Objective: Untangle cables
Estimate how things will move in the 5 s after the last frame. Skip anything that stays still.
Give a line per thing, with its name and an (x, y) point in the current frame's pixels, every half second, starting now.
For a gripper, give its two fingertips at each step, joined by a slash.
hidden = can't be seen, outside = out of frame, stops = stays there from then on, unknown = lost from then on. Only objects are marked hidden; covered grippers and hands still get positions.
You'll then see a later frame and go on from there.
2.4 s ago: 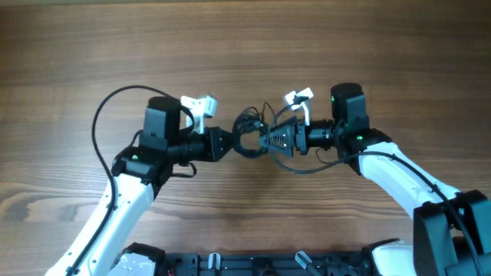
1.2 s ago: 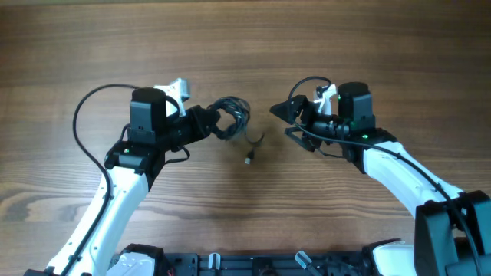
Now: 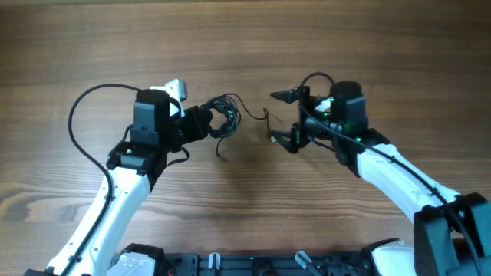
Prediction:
tangled black cable bundle: (226, 117) (237, 127) (248, 138) (248, 150) (247, 156) (245, 146) (242, 131) (239, 118) (233, 115) (228, 111) (227, 112)
robot's left gripper: (208, 115)/(209, 115) (231, 124)/(231, 124) (238, 137)/(238, 137) (234, 145)/(234, 146) (242, 147)/(242, 147) (234, 126)/(246, 134) (235, 134)/(249, 130) (228, 111)/(229, 111) (237, 115)/(238, 115) (211, 108)/(212, 108) (215, 113)/(216, 112)
robot's right gripper: (271, 96)/(272, 131) (261, 89)/(256, 125) (264, 107)/(264, 107) (266, 121)/(270, 122) (259, 147)/(266, 137) (259, 141)/(259, 140) (256, 125)/(257, 125) (267, 128)/(279, 130) (269, 133)/(271, 131) (235, 156)/(246, 149) (234, 134)/(242, 129)

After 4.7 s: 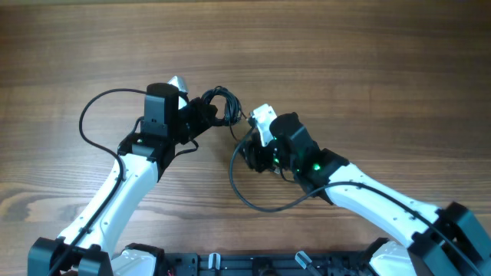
tangled black cable bundle: (226, 110) (227, 114) (241, 122) (261, 133) (260, 131) (261, 133) (260, 132) (256, 136) (251, 140) (242, 133) (233, 125)
robot's left gripper: (213, 110)/(214, 109) (214, 113)/(215, 113) (231, 120)/(232, 120) (246, 130)/(247, 130) (251, 133)/(251, 133) (255, 134)/(256, 133) (252, 129)/(252, 129) (244, 128)/(244, 127) (241, 141)/(242, 140) (229, 129)/(229, 128) (223, 125)/(224, 125)
robot's right gripper: (236, 145)/(251, 135) (234, 137)/(234, 136) (244, 111)/(244, 111) (243, 82)/(243, 82) (255, 77)/(255, 77) (251, 73)/(251, 73) (253, 79)/(255, 79) (235, 89)/(235, 89) (230, 93)/(231, 93) (218, 119)/(221, 113) (213, 139)/(226, 107)

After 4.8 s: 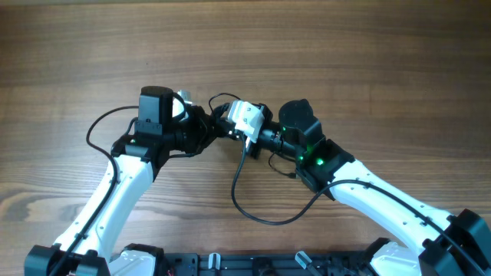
tangled black cable bundle: (235, 124) (231, 127) (230, 133) (239, 149) (243, 152) (245, 156) (247, 157) (252, 160) (246, 152) (239, 139) (231, 121)
robot's left gripper: (225, 126)/(225, 125) (214, 120)/(214, 120) (219, 128)/(219, 128) (226, 139)/(227, 139) (229, 140)/(230, 141) (233, 143)/(234, 143) (233, 143)/(234, 144) (235, 151)/(236, 151) (238, 145)/(239, 145) (234, 141)/(234, 140) (229, 132)/(229, 131)
robot's right gripper: (218, 121)/(218, 121) (213, 150)/(228, 123) (243, 147)/(258, 115) (234, 153)/(246, 130) (240, 154)/(251, 133) (237, 151)/(243, 138) (239, 143)/(239, 143) (254, 126)/(254, 126) (244, 148)/(244, 148) (229, 151)/(257, 121) (229, 170)/(253, 144)

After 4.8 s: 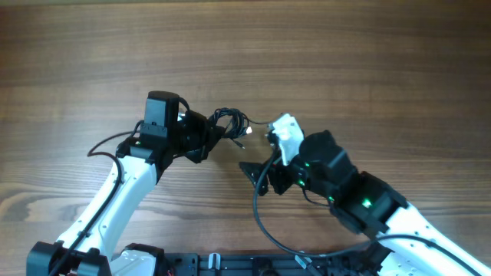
tangled black cable bundle: (232, 123) (231, 118) (229, 116) (226, 115) (226, 118) (235, 132) (239, 143) (240, 150) (242, 151) (246, 137) (250, 127)
robot's left gripper: (223, 132)/(223, 131) (233, 134)/(233, 133) (222, 122)/(222, 122) (222, 123)/(223, 122) (219, 121)/(219, 120) (239, 125)/(239, 124) (226, 139)/(227, 139) (238, 144)/(238, 145) (224, 128)/(247, 136) (232, 133)/(238, 125) (241, 126)/(241, 126)
robot's right gripper: (240, 165)/(270, 140) (239, 143)/(239, 143) (287, 136)/(299, 133) (267, 139)/(292, 142) (267, 114)/(268, 151) (254, 114)/(252, 126) (283, 95)/(288, 103) (253, 142)/(262, 133) (250, 136)/(251, 135) (254, 120)/(255, 120) (250, 122)/(253, 122)

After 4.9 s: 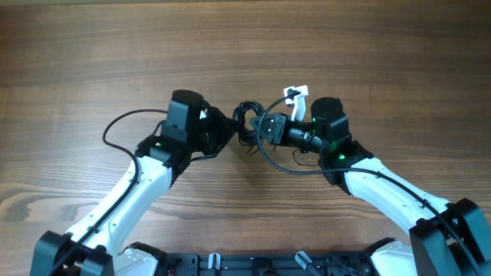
tangled black cable bundle: (250, 125) (250, 136) (249, 146) (249, 155) (250, 154) (237, 130) (231, 119) (233, 119) (249, 129) (241, 126) (243, 121)
robot's left gripper: (238, 125)/(238, 125) (227, 114)/(227, 114) (223, 140)/(241, 143) (230, 164)/(247, 151) (234, 157)/(244, 150) (228, 140)/(228, 140) (220, 123)/(220, 123) (225, 125)/(225, 125) (245, 131)/(246, 130) (240, 124)/(240, 124) (238, 118)/(238, 118)
robot's right gripper: (251, 121)/(252, 122) (277, 117)/(286, 116) (259, 129)/(273, 136) (262, 129)/(278, 139) (264, 136)/(281, 147) (258, 145)/(274, 152) (230, 153)/(239, 146) (236, 143)/(236, 142) (259, 114)/(260, 114) (250, 120)/(275, 117) (277, 124)/(285, 123)

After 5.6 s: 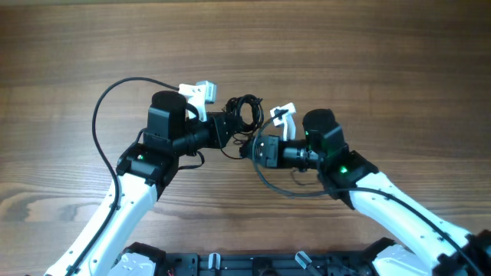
tangled black cable bundle: (245, 119) (250, 127) (252, 136) (240, 133) (239, 139) (243, 144) (243, 140) (246, 147) (249, 157) (245, 131) (245, 128)
robot's left gripper: (240, 119)/(240, 119) (241, 128)/(241, 128) (257, 129)/(257, 129) (237, 125)/(237, 125) (237, 136)/(237, 136) (237, 139)/(237, 143) (237, 117)/(246, 126) (241, 123)/(245, 125) (251, 148)/(253, 150) (239, 116)/(239, 116) (245, 125)/(248, 124)
robot's right gripper: (241, 149)/(245, 150) (254, 128)/(255, 128) (246, 129)/(247, 129) (262, 132)/(269, 132) (262, 130)/(270, 116) (252, 141)/(252, 140) (262, 132)/(262, 132) (265, 145)/(265, 145) (265, 153)/(265, 153) (257, 136)/(271, 136) (262, 129)/(262, 129)

